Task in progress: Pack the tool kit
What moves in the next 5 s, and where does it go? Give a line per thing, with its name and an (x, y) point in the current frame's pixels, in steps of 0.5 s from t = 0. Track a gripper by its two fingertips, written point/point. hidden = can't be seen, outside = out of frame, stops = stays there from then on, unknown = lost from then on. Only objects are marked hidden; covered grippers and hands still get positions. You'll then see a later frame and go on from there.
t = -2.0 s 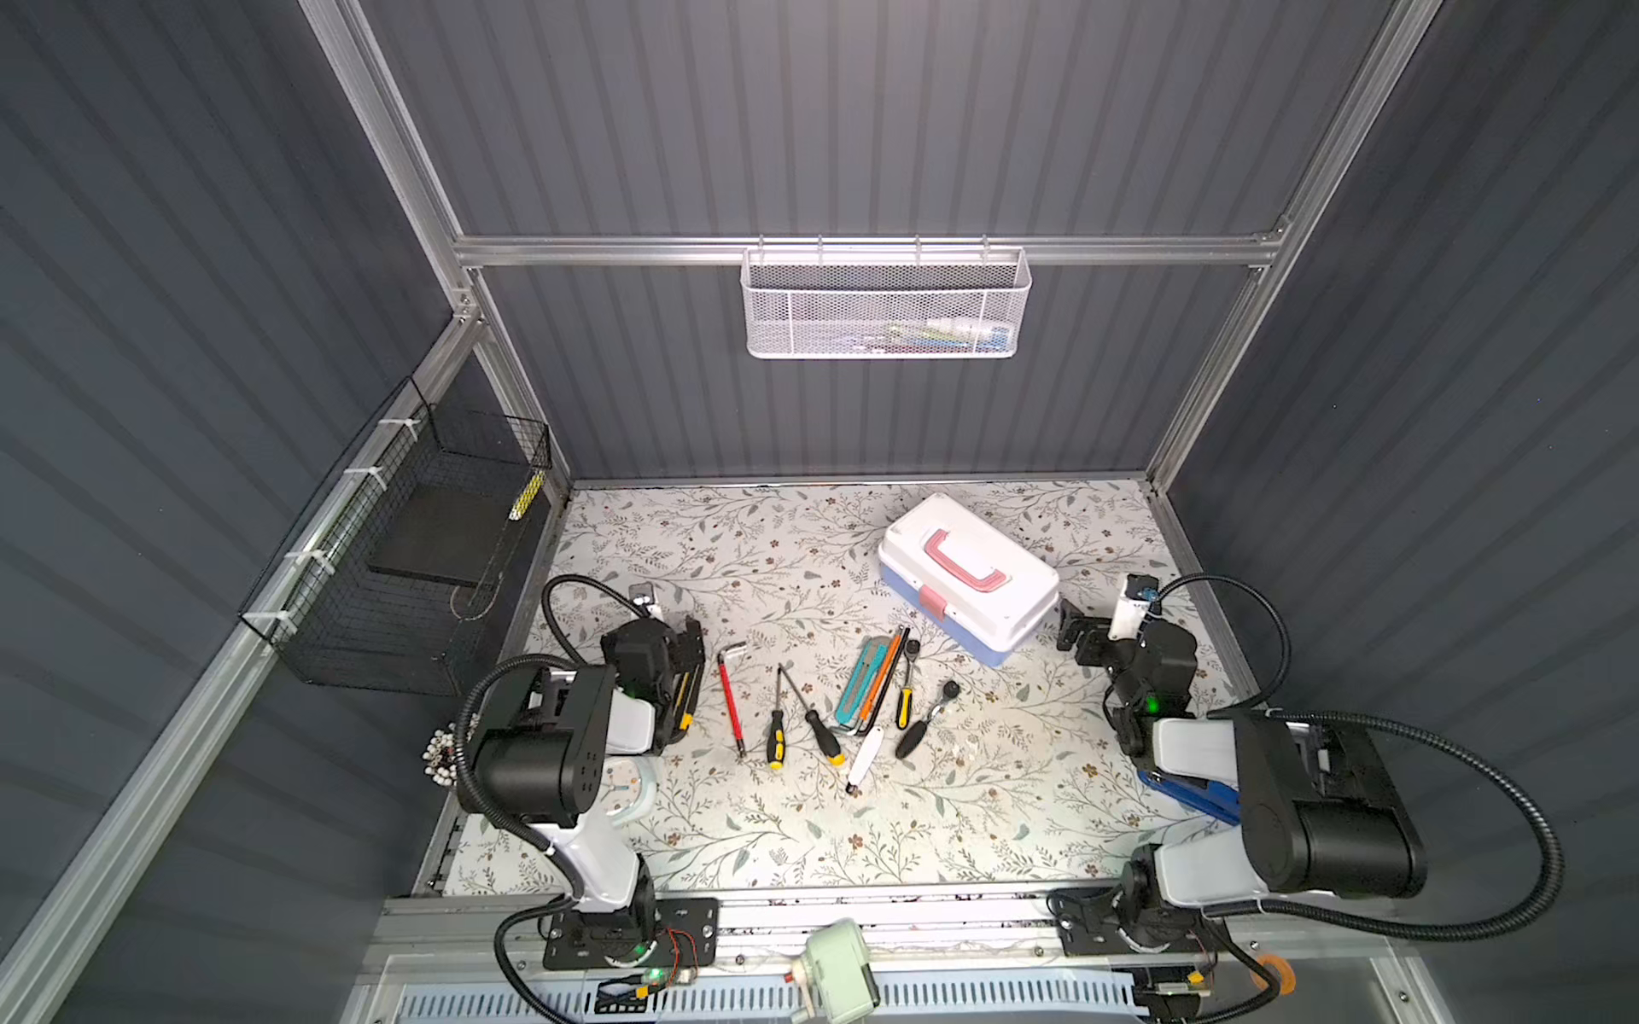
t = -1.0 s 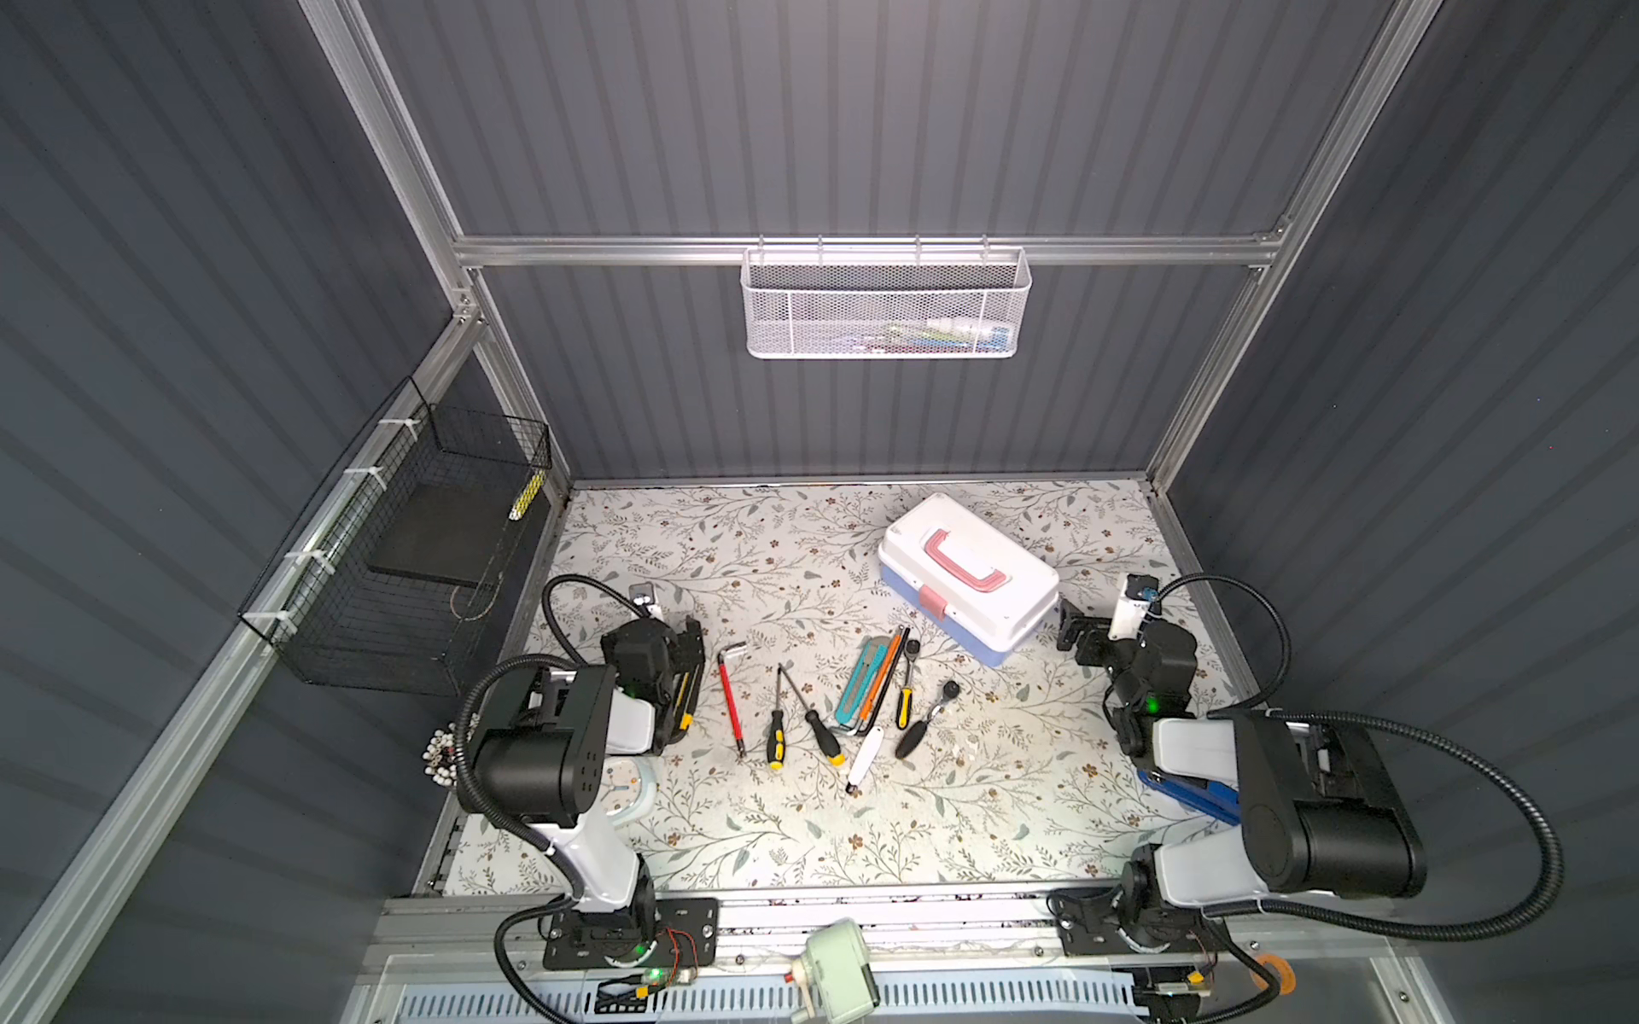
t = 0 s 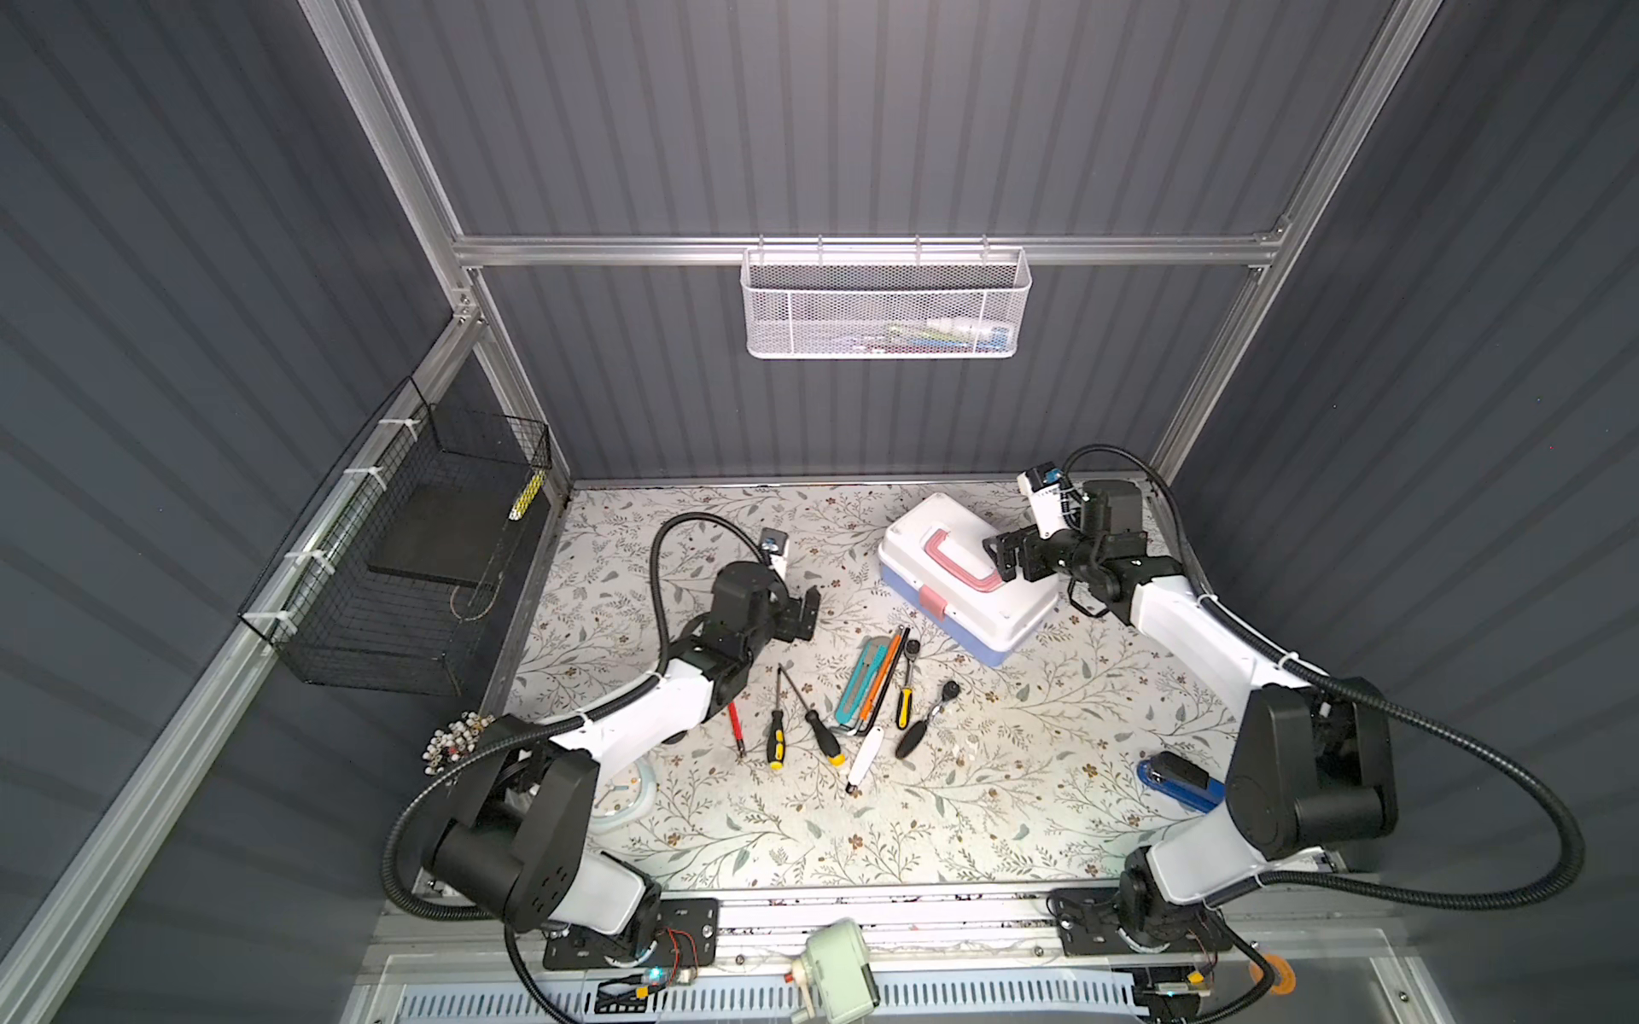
white and blue toolbox: (968, 579) (968, 579) (970, 580) (980, 587) (986, 591) (991, 594) (991, 591) (998, 591) stops
robot's left gripper: (752, 572)/(811, 589) (816, 593)/(868, 622) (836, 607)/(886, 639) (861, 595)/(909, 629) (882, 597)/(926, 634) (897, 596)/(937, 634) (906, 592)/(943, 628) (904, 583)/(940, 620) (887, 604)/(924, 642) (897, 583)/(935, 622) (915, 586)/(947, 630)
robot's right gripper: (986, 543)/(1036, 523) (970, 563)/(1016, 541) (970, 561)/(1012, 540) (984, 563)/(1021, 545) (995, 578)/(1044, 571) (988, 575)/(1040, 564) (982, 567)/(1019, 556) (994, 568)/(1034, 562) (1005, 573)/(1048, 573) stops

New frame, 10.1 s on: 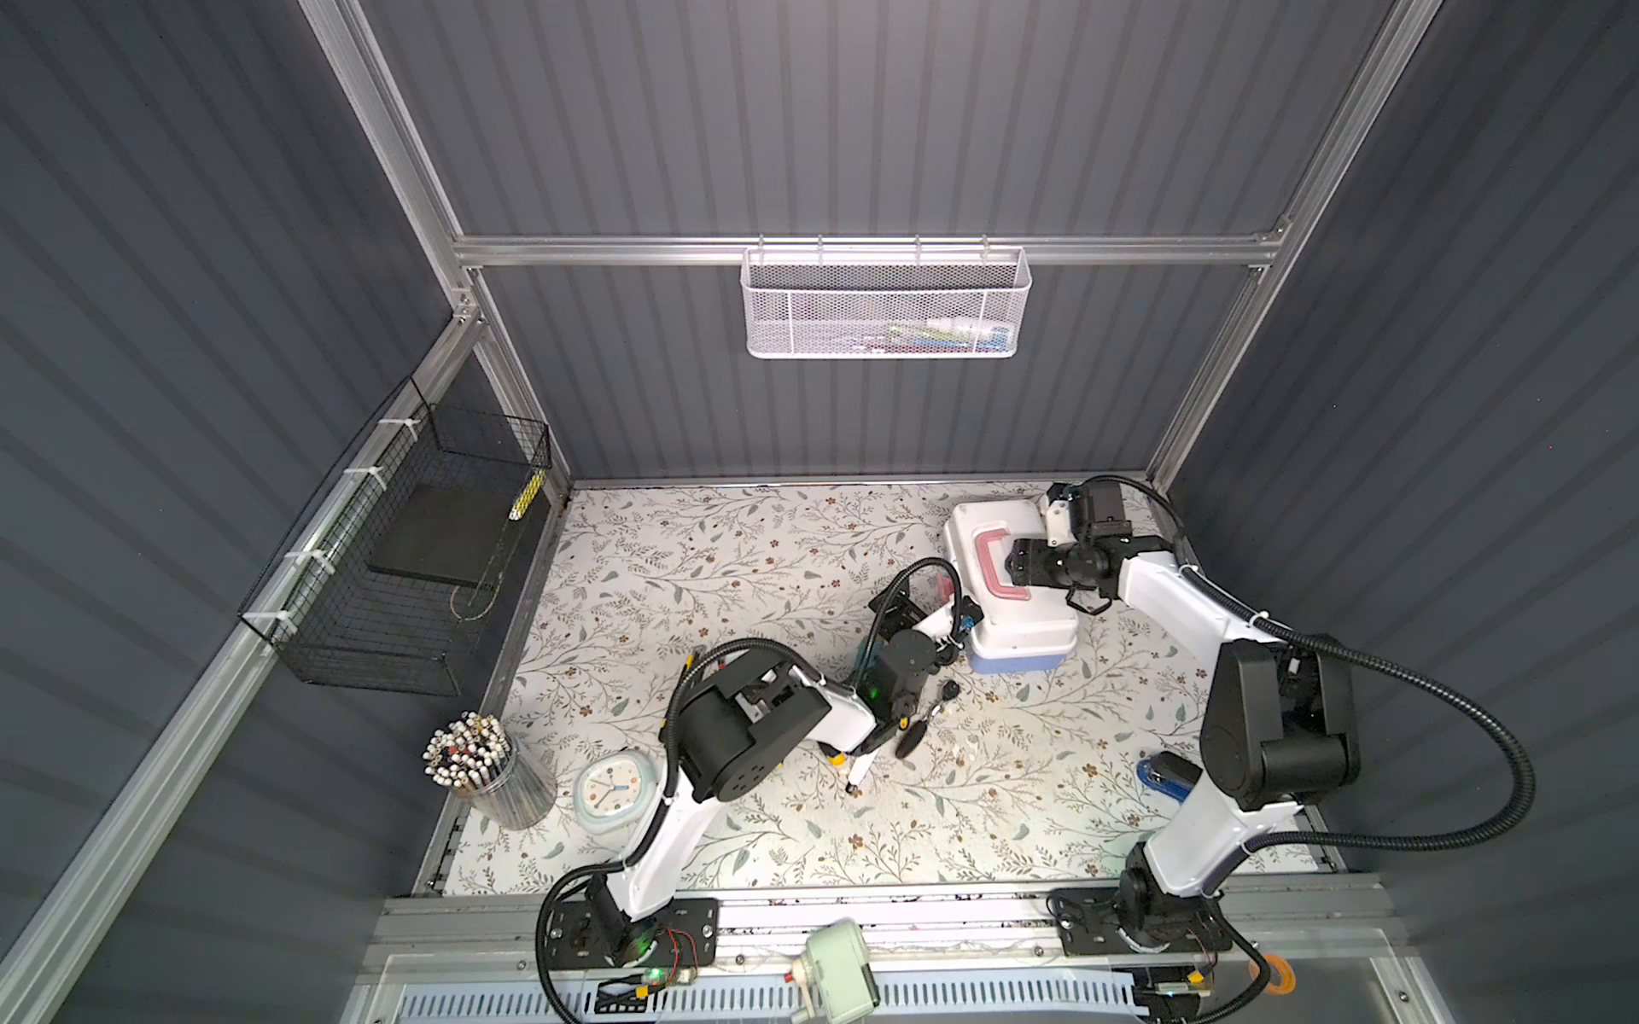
robot's left gripper: (904, 572)/(944, 607) (899, 561)/(943, 598) (890, 550)/(937, 585) (896, 557)/(942, 593) (891, 563)/(935, 599) (883, 575)/(927, 610) (880, 576)/(924, 609) (878, 578)/(924, 610) (872, 562)/(923, 591) (898, 555)/(952, 576) (951, 568)/(991, 572)

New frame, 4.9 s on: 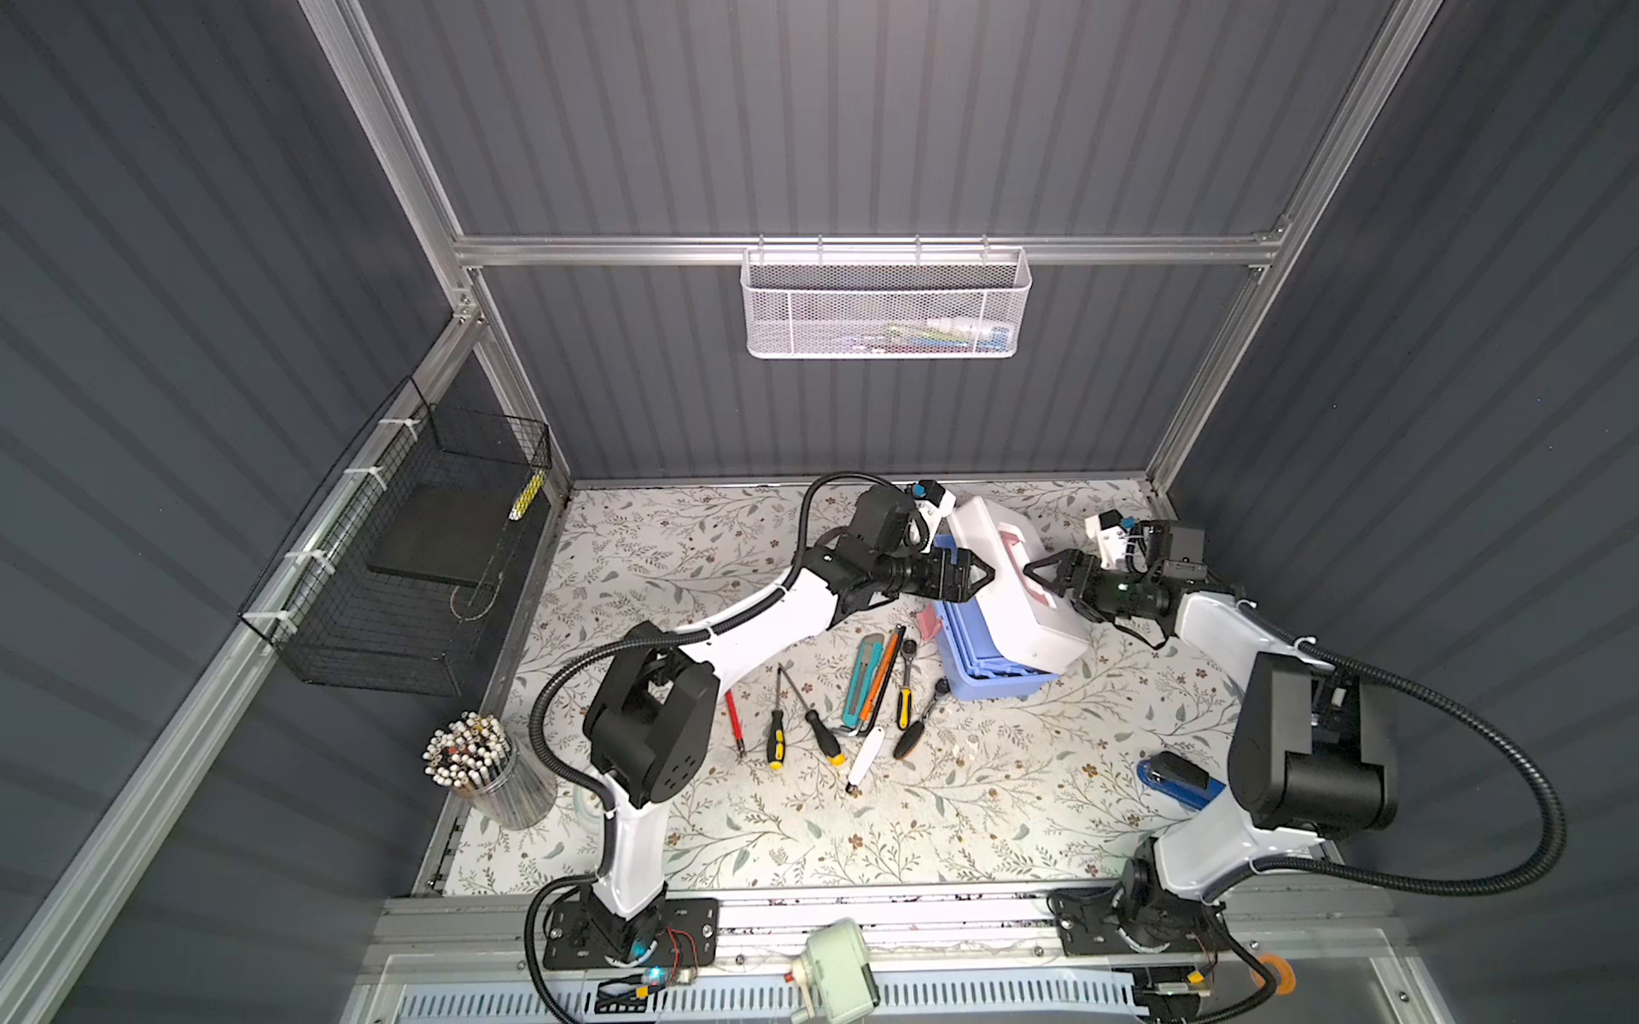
robot's left gripper: (946, 565)/(988, 571) (971, 576)/(998, 573) (978, 567)/(999, 561) (984, 557)/(998, 551) (989, 550)/(998, 545) (996, 547)/(1005, 542) (1004, 541)/(1013, 536) stops
robot's right gripper: (1026, 572)/(1048, 589) (1026, 570)/(1047, 589) (1026, 569)/(1046, 589) (1029, 563)/(1048, 584) (1028, 555)/(1054, 580) (1038, 552)/(1074, 576) (1077, 543)/(1129, 564) (1058, 540)/(1117, 549) (1020, 577)/(1083, 571) (1011, 590)/(1074, 576) (1026, 585)/(1090, 572)

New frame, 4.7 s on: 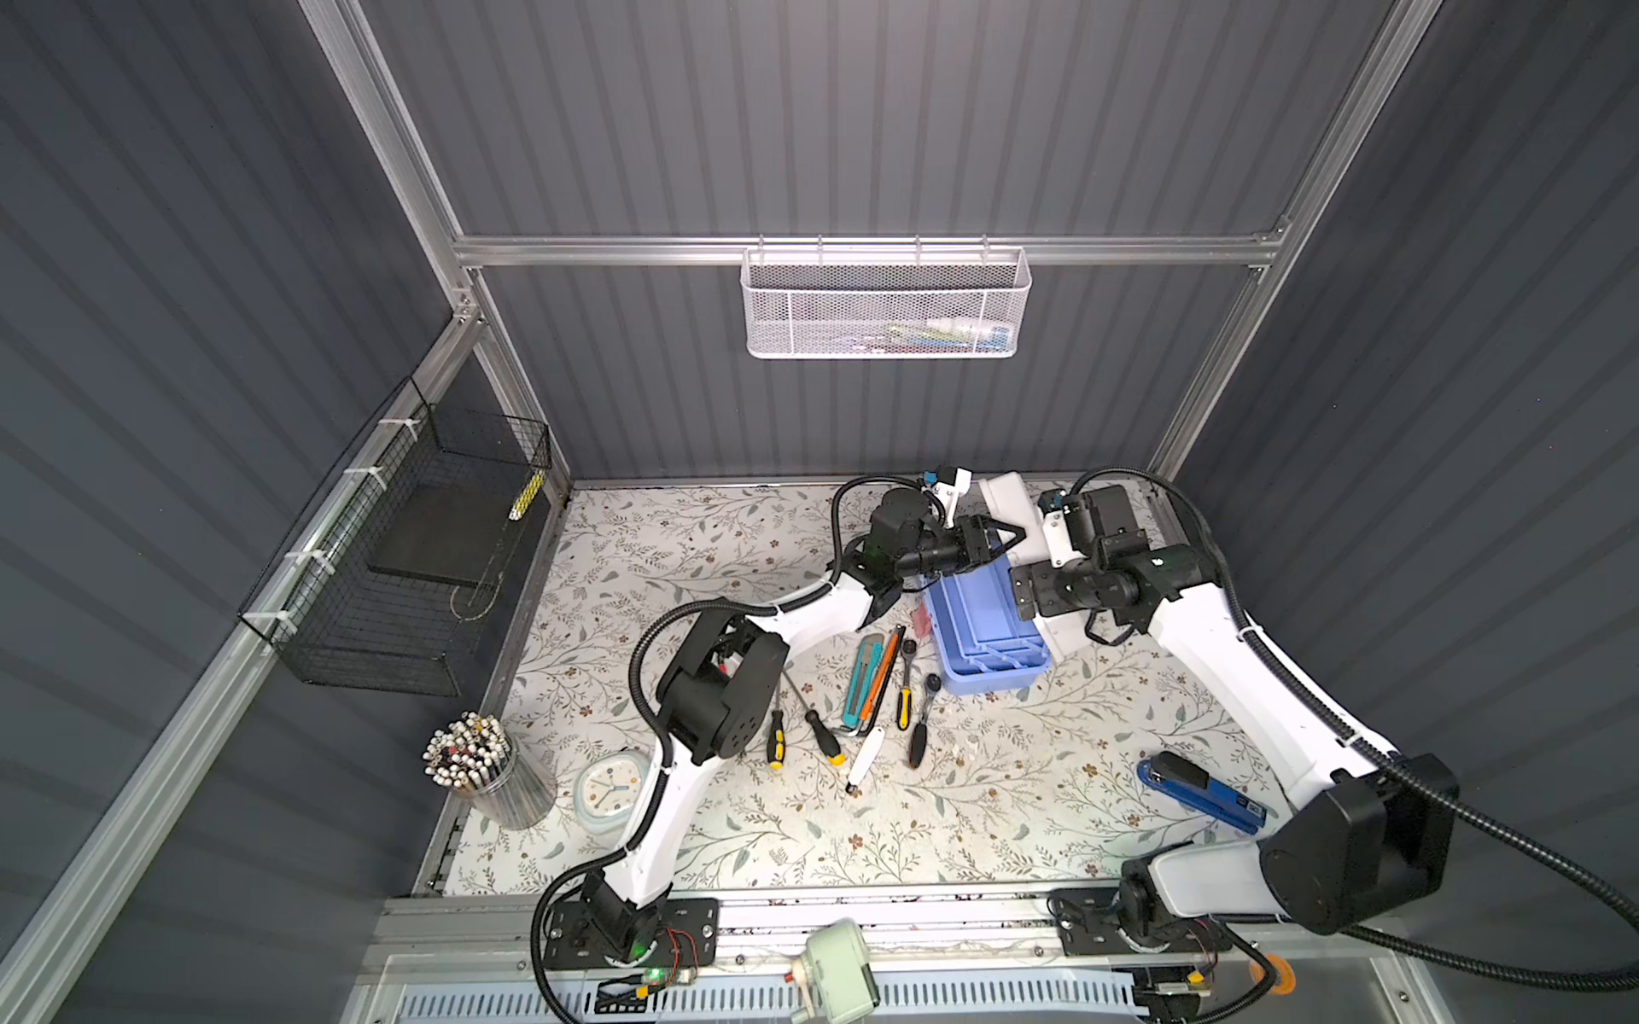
white and blue toolbox: (1004, 586) (1005, 585) (1006, 584) (1011, 584) (1017, 585) (1027, 591) stops
robot's left gripper: (1012, 538)/(1024, 532) (1005, 538)/(1022, 530) (943, 542)/(964, 532) (938, 568)/(963, 562) (939, 589)/(964, 582) (940, 588)/(965, 581) (941, 586)/(966, 579) (938, 583)/(971, 576) (932, 572)/(971, 568) (892, 588)/(936, 587) (835, 594)/(882, 589)
robot's right gripper: (1015, 589)/(1079, 574) (1032, 581)/(1097, 569) (1039, 579)/(1100, 573) (1050, 573)/(1110, 572) (1065, 575)/(1127, 578) (1084, 575)/(1147, 582) (1084, 576)/(1147, 584) (1068, 581)/(1126, 590) (1041, 593)/(1095, 604) (992, 639)/(1040, 648) (935, 707)/(979, 711)

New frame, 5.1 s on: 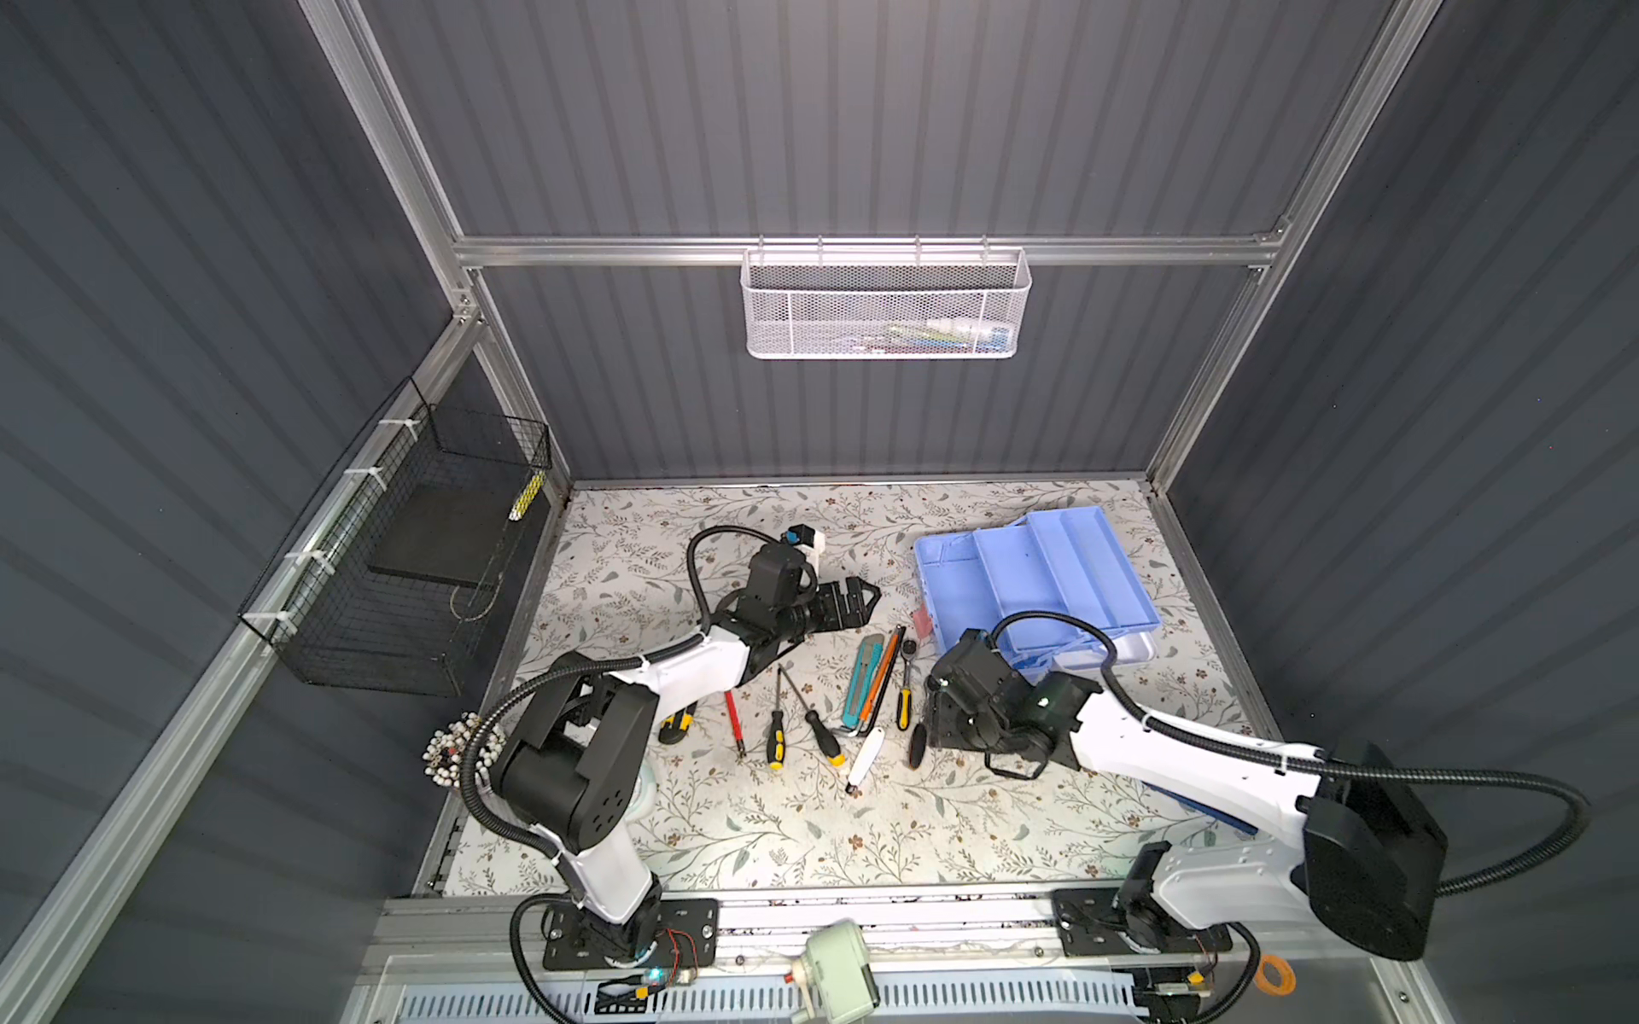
black-handled ratchet: (922, 724) (919, 724) (920, 725) (927, 728) (933, 732) (940, 735) (952, 743) stops
robot's left gripper: (828, 597)/(876, 590) (808, 601)/(859, 597) (802, 611)/(854, 608) (797, 610)/(849, 607) (792, 613)/(845, 610) (788, 612)/(842, 609) (786, 611)/(840, 608) (781, 616)/(836, 615) stops
robot's right gripper: (927, 719)/(967, 722) (913, 734)/(944, 736) (901, 730)/(932, 732) (909, 734)/(929, 734) (929, 746)/(942, 745) (927, 746)/(947, 744) (937, 749)/(949, 747) (953, 731)/(954, 731) (950, 748)/(968, 745) stops

